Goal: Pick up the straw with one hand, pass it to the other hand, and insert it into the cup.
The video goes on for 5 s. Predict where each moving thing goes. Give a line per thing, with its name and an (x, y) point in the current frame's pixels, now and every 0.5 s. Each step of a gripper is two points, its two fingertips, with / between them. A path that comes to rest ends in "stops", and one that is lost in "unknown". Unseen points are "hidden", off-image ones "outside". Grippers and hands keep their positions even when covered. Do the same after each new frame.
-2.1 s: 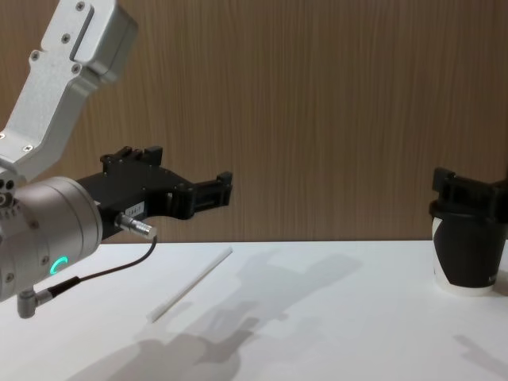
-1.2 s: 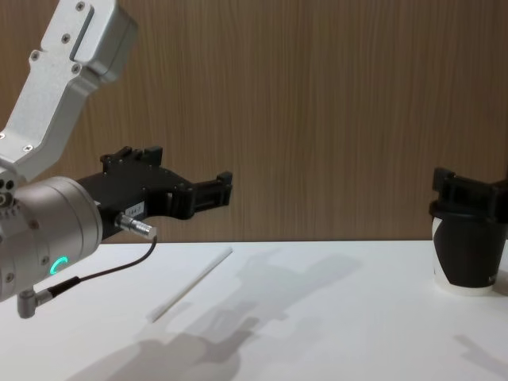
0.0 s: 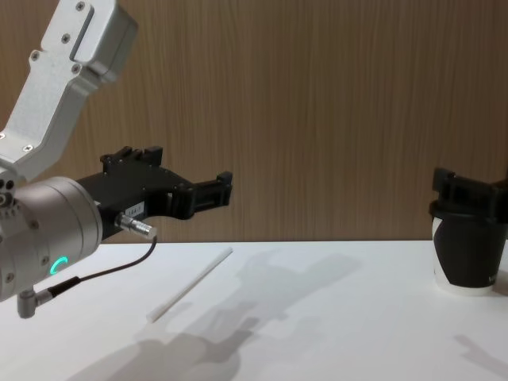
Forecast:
left gripper: (156, 153)/(226, 180) (150, 158)/(221, 184) (145, 164)/(216, 187) (137, 175)/(207, 196) (125, 195)/(195, 212) (122, 209)/(192, 220) (120, 222)/(189, 235) (123, 237)/(191, 248) (126, 253)/(193, 262) (131, 260)/(197, 268) (136, 265)/(201, 272)

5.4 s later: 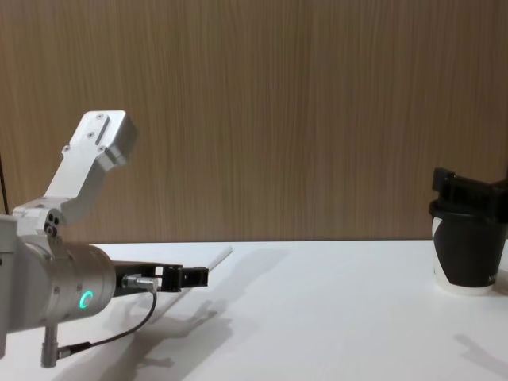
left gripper: (140, 270)/(204, 275) (142, 285)/(207, 291) (146, 297)/(207, 303) (154, 299)/(202, 303) (157, 299)/(198, 303) (160, 300)/(196, 303) (164, 301)/(193, 303) (167, 301)/(190, 303) (171, 302)/(187, 303) (174, 302)/(183, 303) (176, 302)/(182, 303)

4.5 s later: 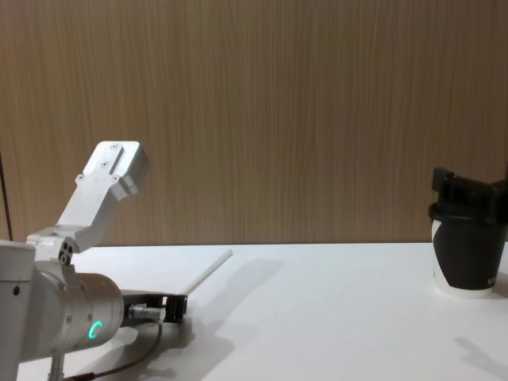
white straw: (190, 286) (190, 286) (189, 286) (189, 284) (193, 281) (204, 233) (230, 193) (265, 160) (294, 135) (313, 122) (325, 114)
left gripper: (174, 302)/(183, 303) (176, 302)/(182, 303) (177, 302)/(181, 303) (177, 302)/(181, 303) (179, 299)/(183, 301) (183, 252)/(187, 254) (199, 214)/(203, 217) (223, 183)/(228, 187) (244, 160)/(248, 164) (259, 148)/(264, 153) (268, 141)/(273, 147)

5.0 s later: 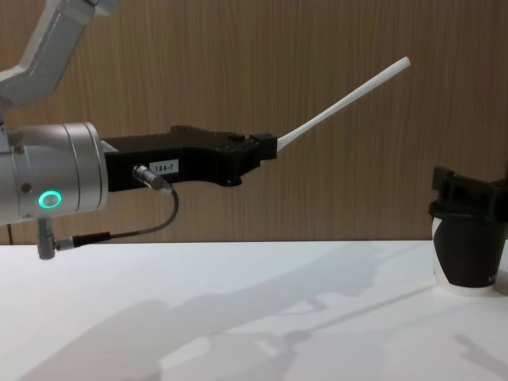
right gripper: (438, 179)/(485, 193) (407, 130)/(466, 142) (384, 61)/(439, 83) (381, 17)/(428, 67) (375, 0)/(407, 68) (368, 29)/(402, 103) (367, 48)/(402, 119) (354, 48)/(390, 116) (350, 54)/(379, 107) (357, 67)/(372, 93) (362, 74)/(369, 86)

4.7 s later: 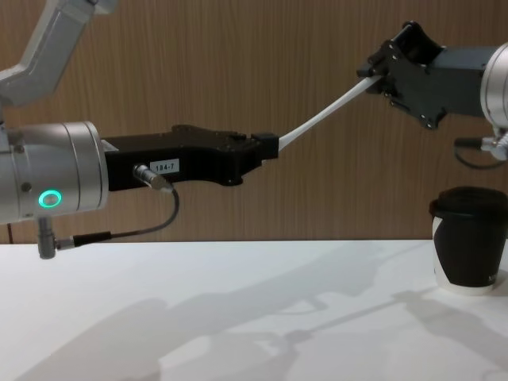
white straw: (326, 112) (326, 112) (326, 114) (327, 119) (327, 122) (328, 120) (331, 114) (353, 101) (387, 90) (417, 86) (438, 88)
left gripper: (269, 141)/(275, 147) (269, 141)/(275, 147) (269, 141)/(276, 147) (266, 140)/(283, 150) (257, 137)/(297, 154) (250, 136)/(304, 157) stops
right gripper: (361, 72)/(369, 87) (363, 75)/(369, 85) (364, 77)/(368, 84) (364, 77)/(368, 84) (364, 77)/(368, 84) (364, 75)/(368, 82) (363, 66)/(368, 73) (374, 45)/(380, 51) (404, 26)/(409, 30) (430, 20)/(435, 22) (446, 21)/(452, 23)

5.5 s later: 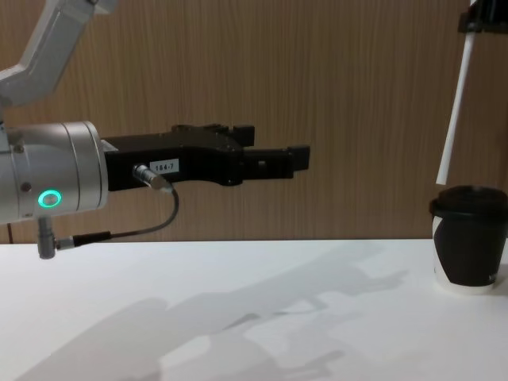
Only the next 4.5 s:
white straw: (460, 89) (470, 87) (474, 90) (472, 97) (470, 111) (467, 145) (464, 178) (462, 198) stops
left gripper: (250, 136)/(305, 157) (250, 136)/(305, 157) (250, 136)/(305, 157) (250, 136)/(305, 157) (250, 136)/(305, 157) (250, 135)/(305, 157) (251, 135)/(305, 157) (253, 128)/(309, 148) (260, 110)/(318, 129) (251, 91)/(310, 104)
right gripper: (463, 23)/(469, 24) (470, 23)/(477, 24) (471, 31)/(477, 32) (468, 43)/(474, 43) (463, 52)/(472, 53) (452, 56)/(473, 54) (441, 59)/(474, 56) (432, 60)/(472, 56) (423, 58)/(466, 55) (420, 63)/(484, 50)

